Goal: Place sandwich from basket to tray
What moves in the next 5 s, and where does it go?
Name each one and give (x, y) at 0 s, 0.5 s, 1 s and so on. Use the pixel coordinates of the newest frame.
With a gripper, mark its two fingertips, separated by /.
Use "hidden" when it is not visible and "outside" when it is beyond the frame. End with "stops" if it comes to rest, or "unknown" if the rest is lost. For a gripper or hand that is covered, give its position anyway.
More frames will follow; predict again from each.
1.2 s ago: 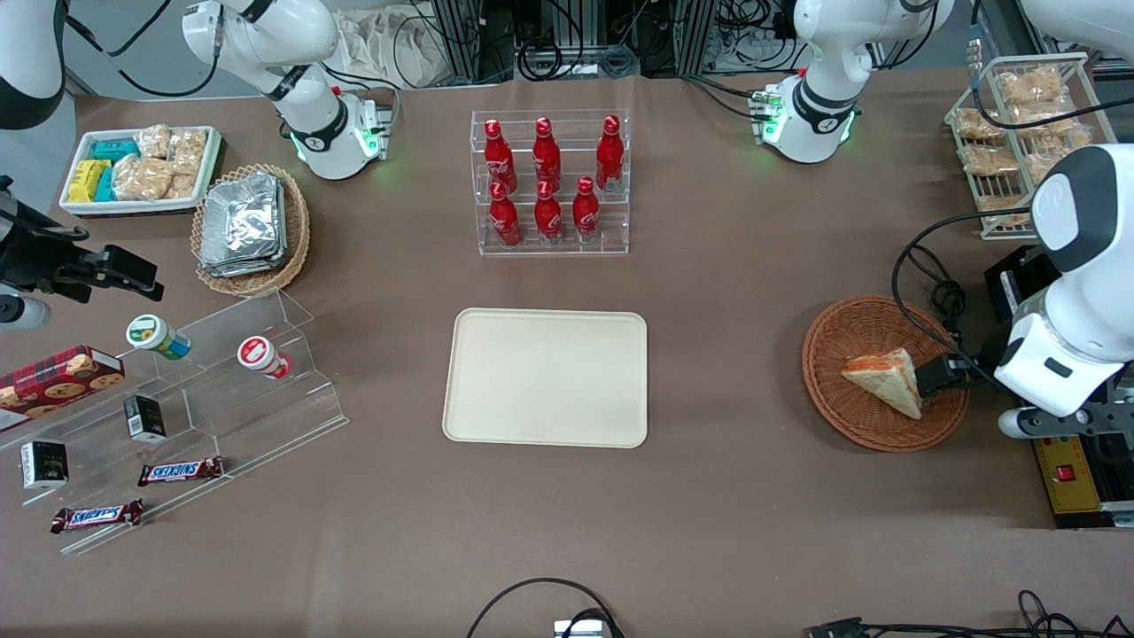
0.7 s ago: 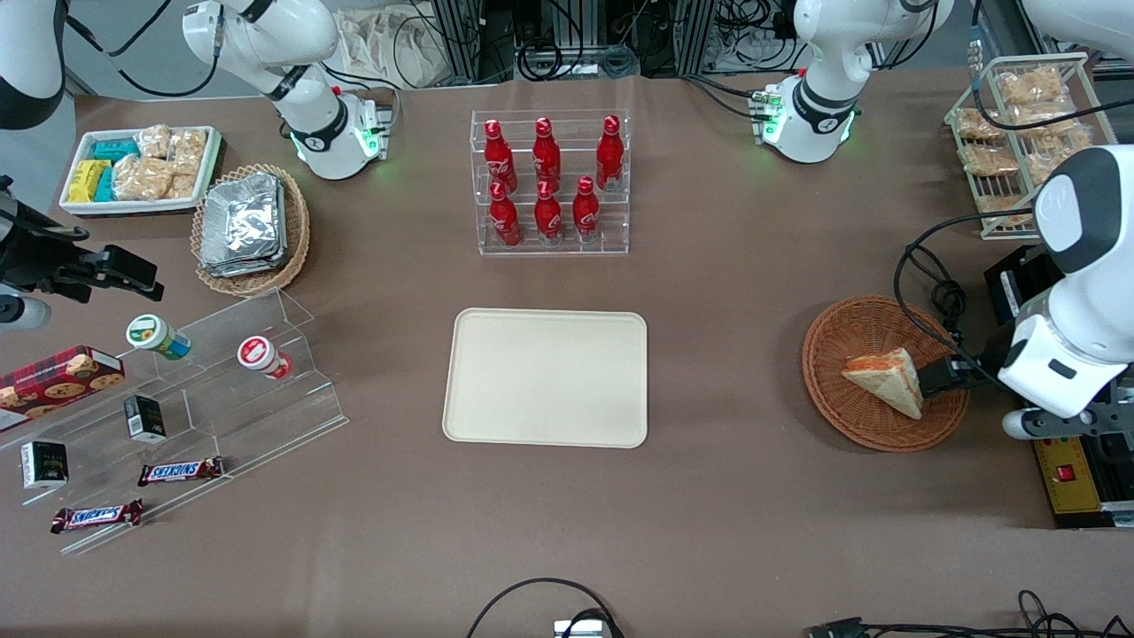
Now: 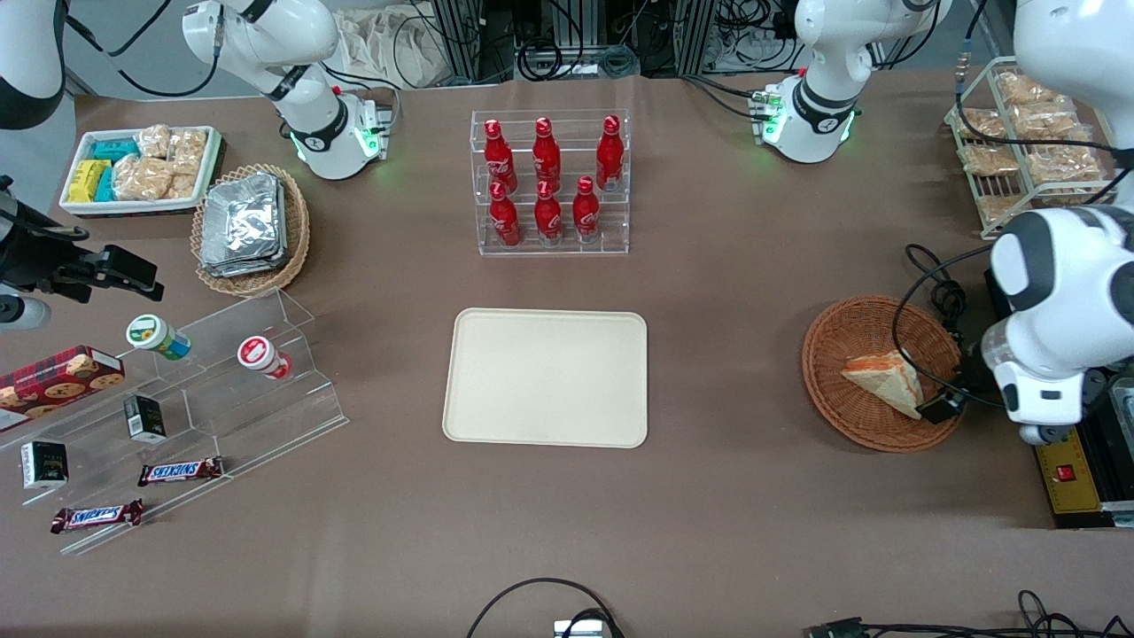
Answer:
triangular sandwich: (888, 379) (888, 379) (888, 379) (894, 378) (919, 375) (848, 374) (720, 382) (666, 388) (634, 392) (608, 395) (608, 395)
gripper: (922, 411)/(955, 374) (892, 386)/(919, 348) (881, 379)/(905, 343) (884, 374)/(895, 355) (921, 363)/(931, 354) (867, 351)/(880, 348) (726, 356)/(739, 356) (632, 367)/(641, 367) (608, 372)/(616, 372) (601, 376)/(631, 375) (615, 377)/(668, 374)

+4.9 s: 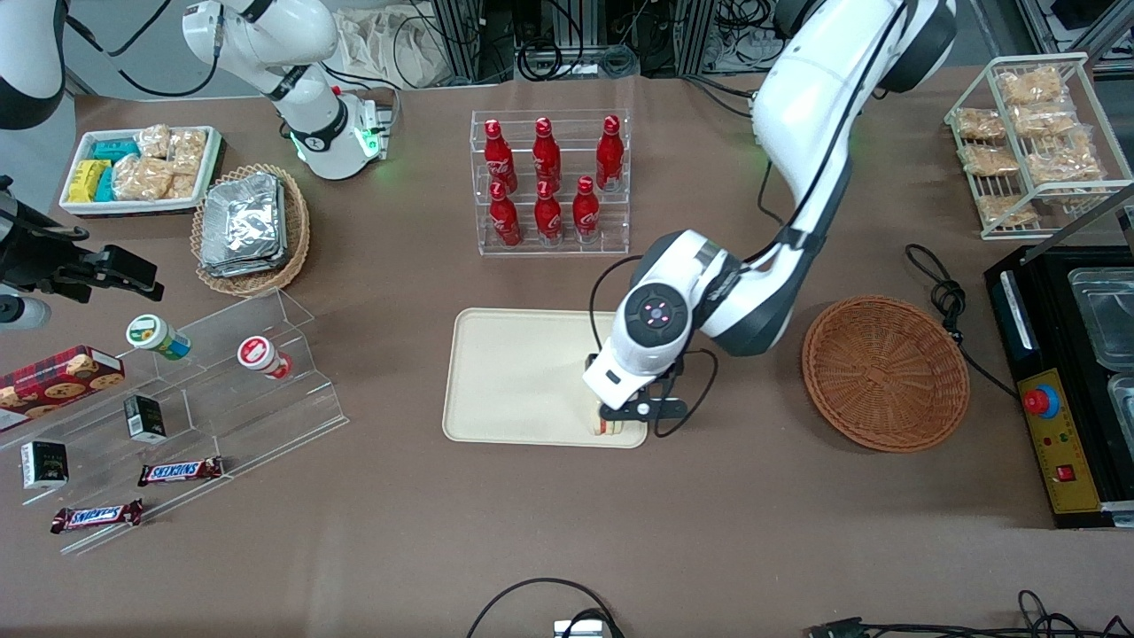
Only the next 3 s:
gripper: (605, 376)/(657, 374) (679, 346)/(737, 337) (808, 330)/(872, 323) (887, 345)/(955, 336) (877, 345)/(944, 336) (895, 322)/(961, 317) unknown

